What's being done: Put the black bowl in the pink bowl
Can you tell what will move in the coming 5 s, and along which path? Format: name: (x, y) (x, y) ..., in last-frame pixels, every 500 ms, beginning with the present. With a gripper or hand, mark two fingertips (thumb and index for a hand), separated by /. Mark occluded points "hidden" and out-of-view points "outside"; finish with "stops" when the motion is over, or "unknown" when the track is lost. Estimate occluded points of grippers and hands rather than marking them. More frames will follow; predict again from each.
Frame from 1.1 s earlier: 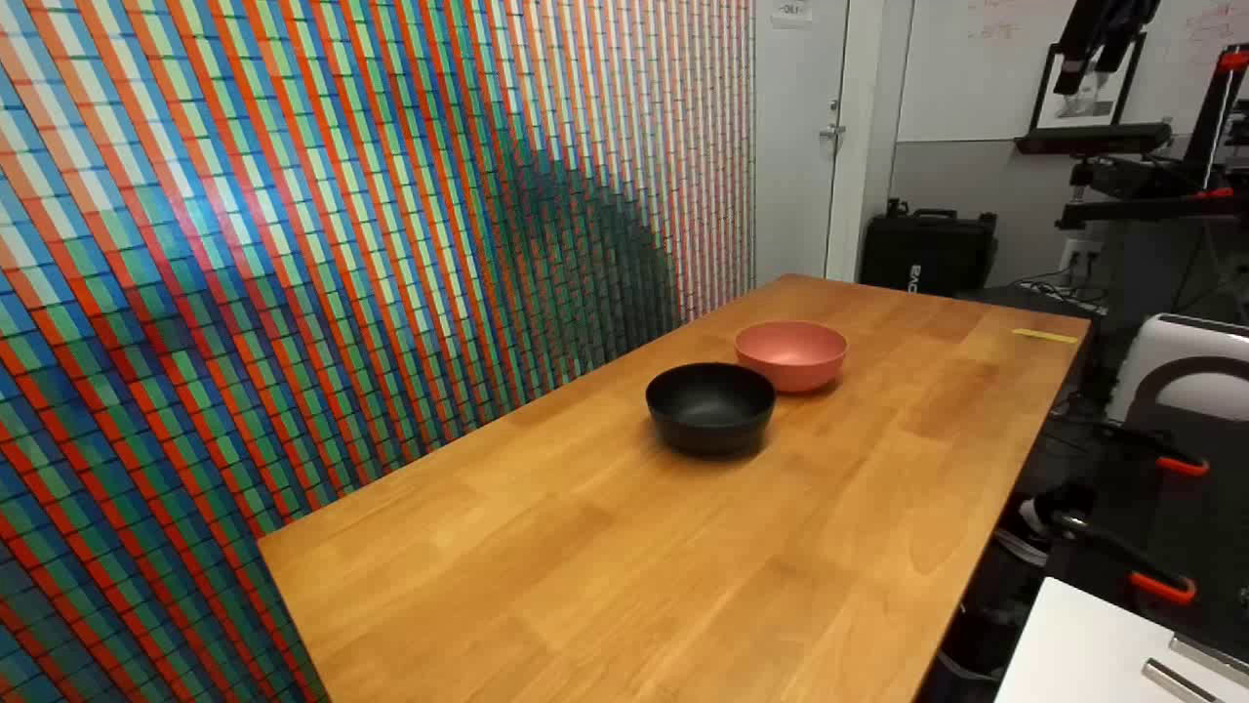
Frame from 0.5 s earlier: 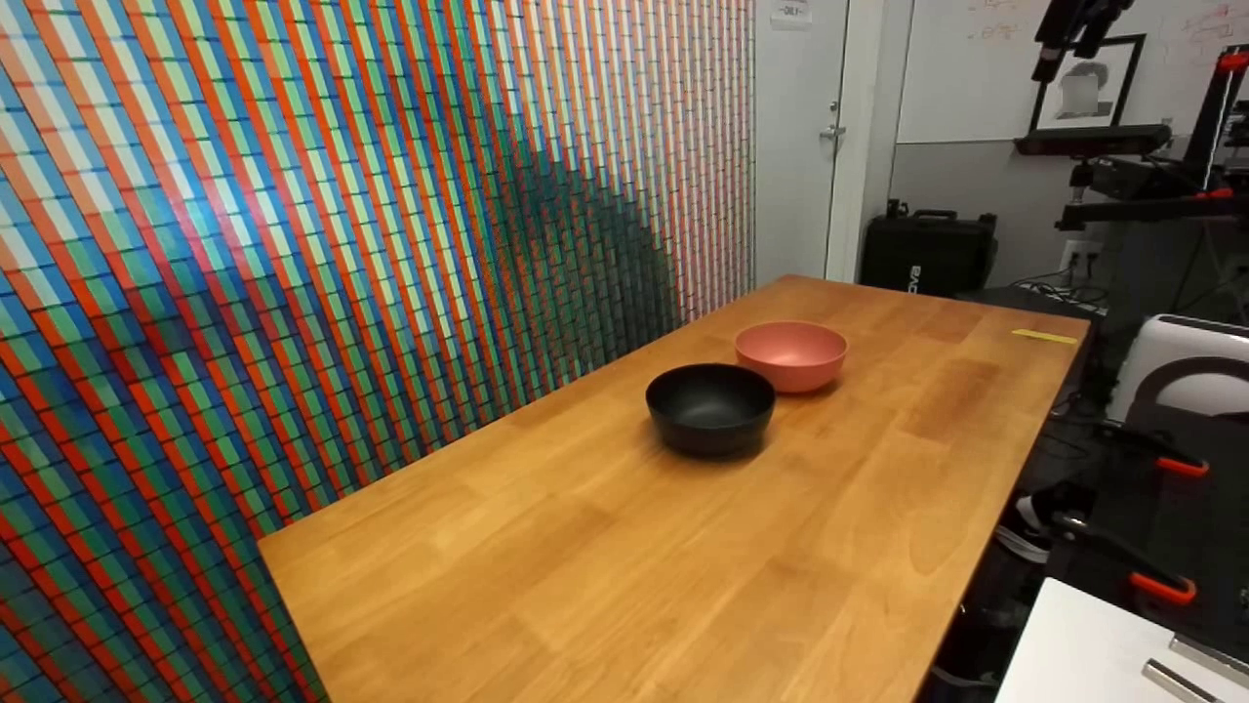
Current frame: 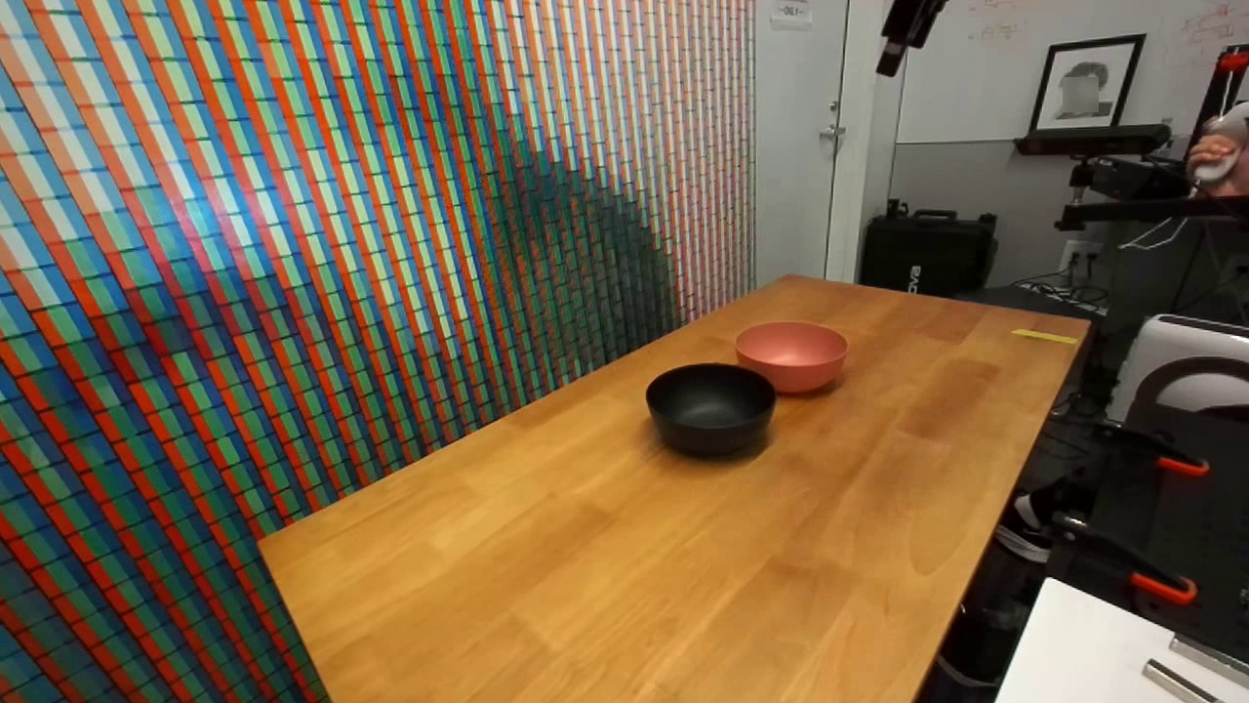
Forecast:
black bowl: (710, 408) (710, 408) (710, 408) (710, 408) (710, 408) (710, 411) (705, 409) (700, 393) (699, 370) (728, 339) (762, 306)
human hand: (1224, 123)/(1198, 141) (1171, 229)/(1142, 241) (1171, 284)/(1136, 292) (1177, 295)/(1140, 303) (1192, 331)/(1158, 337) (1194, 320)/(1159, 326) (1203, 307)/(1167, 314) (1209, 277)/(1173, 286) (1212, 229)/(1176, 239) outside outside
gripper: (910, 47)/(884, 74) (770, 161)/(756, 188) (696, 295)/(686, 326) (688, 329)/(679, 360) (698, 349)/(690, 381) (707, 378)/(704, 395) (707, 376)/(707, 378) (708, 365)/(708, 367) (709, 341)/(709, 343) (716, 274)/(716, 276) (774, 262)/(774, 263)

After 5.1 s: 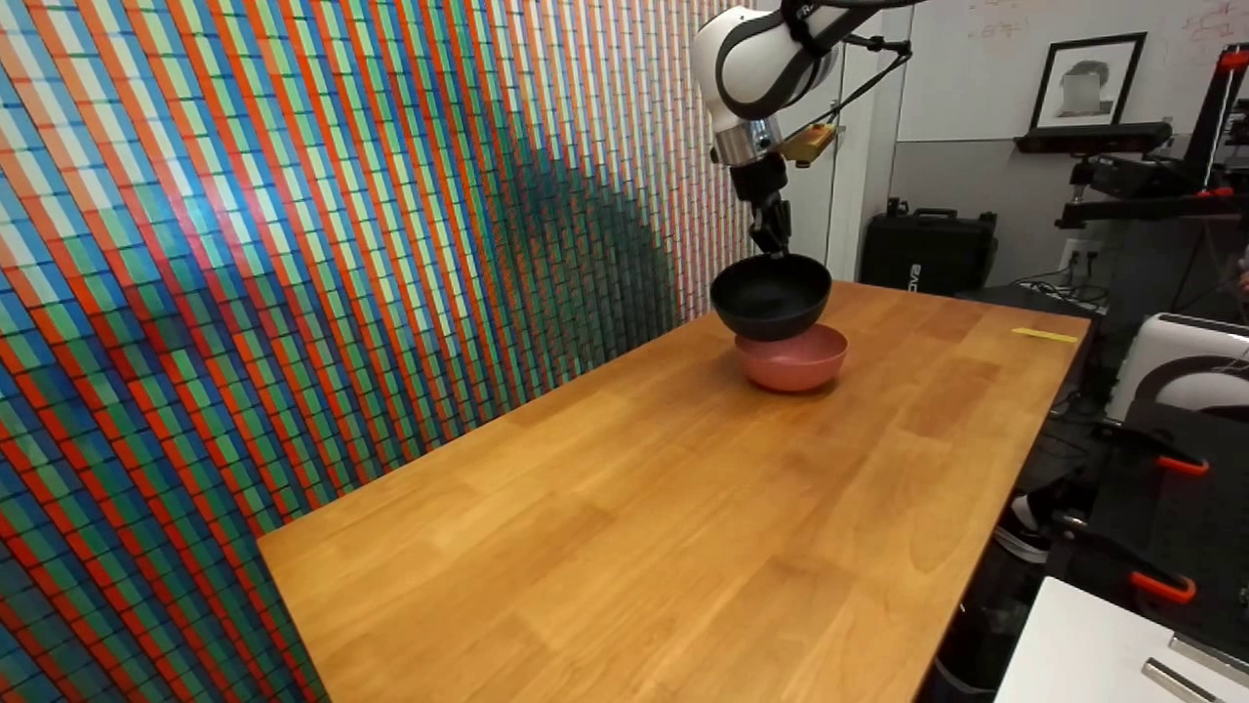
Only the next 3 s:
black bowl: (771, 297) (789, 310) (799, 321) (795, 329) stops
gripper: (787, 270)/(786, 271) (811, 291)/(810, 293) (824, 291)/(823, 293) (824, 282)/(811, 294) (791, 237)/(777, 252) (796, 168)/(786, 183) (818, 141)/(811, 157)

